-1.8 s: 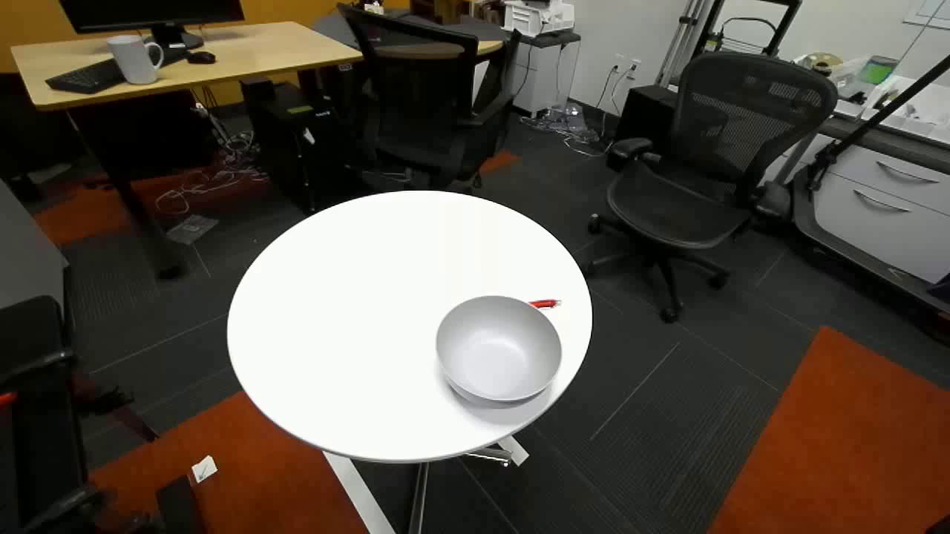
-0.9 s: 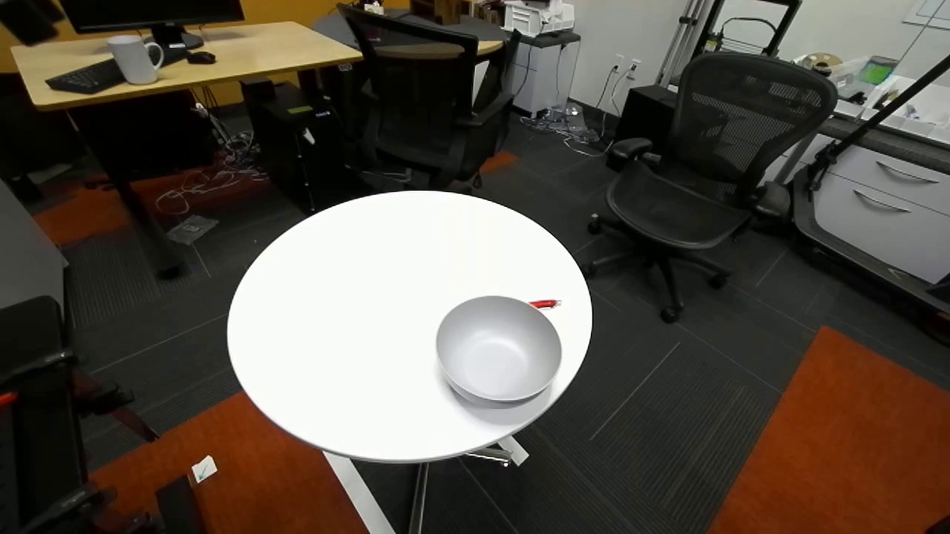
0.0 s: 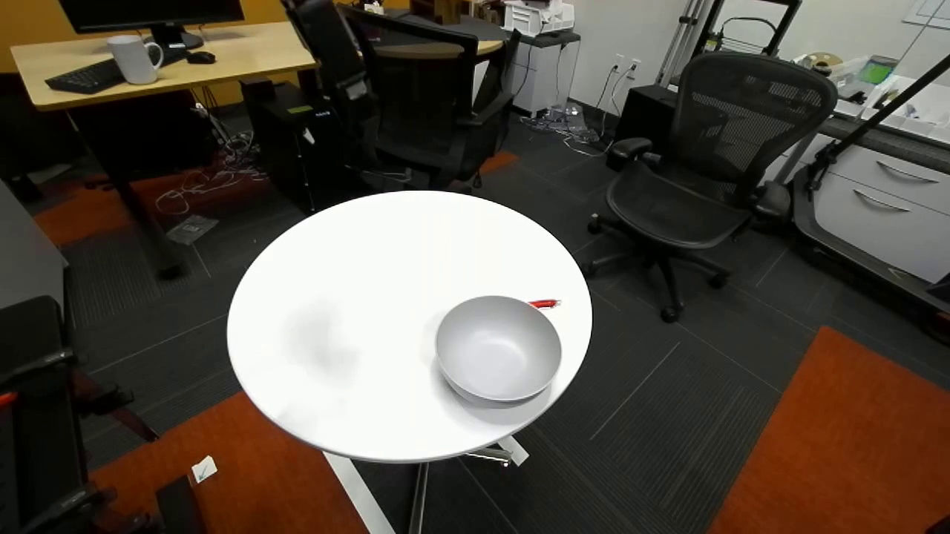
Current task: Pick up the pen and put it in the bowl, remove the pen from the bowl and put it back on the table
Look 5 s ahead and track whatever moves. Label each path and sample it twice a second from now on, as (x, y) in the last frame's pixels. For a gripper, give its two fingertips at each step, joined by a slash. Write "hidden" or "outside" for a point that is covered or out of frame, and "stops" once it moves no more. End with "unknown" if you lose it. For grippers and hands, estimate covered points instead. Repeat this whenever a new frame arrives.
gripper: (372, 115)/(349, 92) (456, 159)/(430, 130) (489, 194)/(466, 161) (491, 193)/(467, 161) (501, 224)/(478, 190) (527, 257)/(503, 223) (541, 276)/(512, 244) (546, 291)/(515, 261) (541, 304)/(511, 273) (534, 312)/(504, 281) (527, 312)/(509, 293)

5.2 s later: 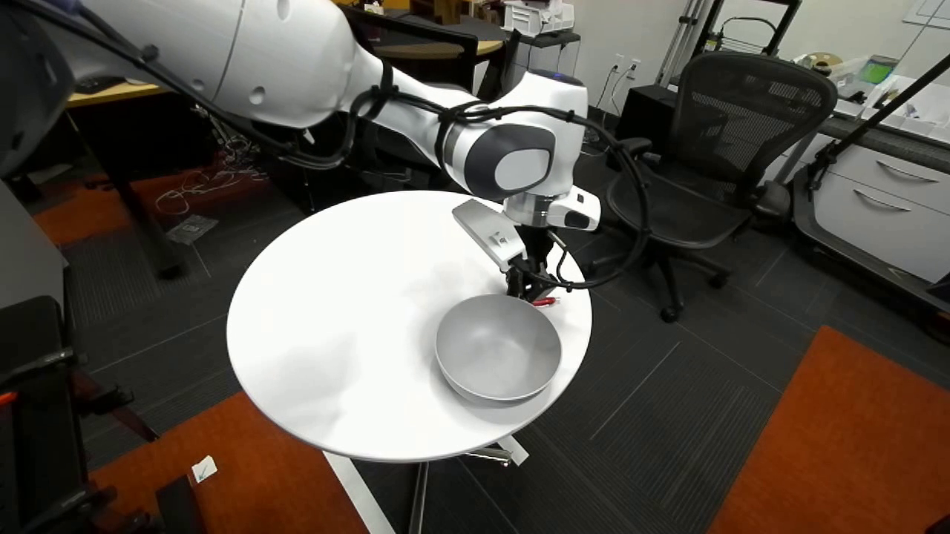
red pen: (527, 304) (533, 285) (540, 266) (540, 256) (517, 283) (495, 310) (490, 359) stops
gripper: (523, 310)/(512, 298) (523, 302)/(519, 298) (536, 266)/(532, 262) (548, 255)/(543, 250) (520, 277)/(516, 271) (483, 319)/(480, 312) (483, 336)/(475, 313) (489, 343)/(472, 295) (498, 345)/(480, 296) (512, 363)/(494, 315) (523, 381)/(505, 332)

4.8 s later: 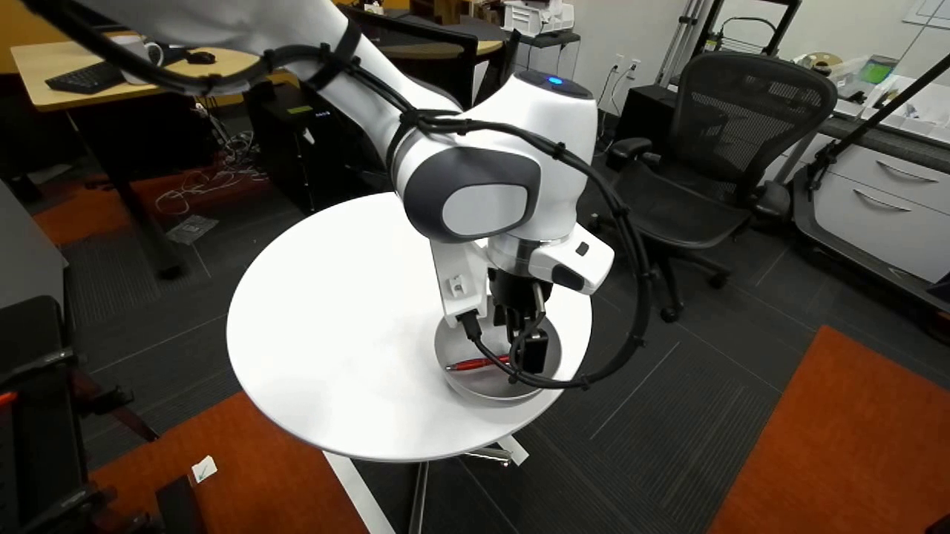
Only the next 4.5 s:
red pen: (493, 362) (493, 362) (493, 363) (495, 344) (482, 289) (443, 254) (396, 259) (379, 281) (375, 303) (379, 314)
gripper: (519, 375)/(501, 326) (523, 382)/(509, 345) (521, 370)/(518, 361) (526, 351)/(523, 343) (514, 293)/(510, 286) (477, 252)/(473, 246) (426, 256)/(422, 250) (408, 270)/(405, 264) (404, 303)/(401, 297) (420, 302)/(407, 279)

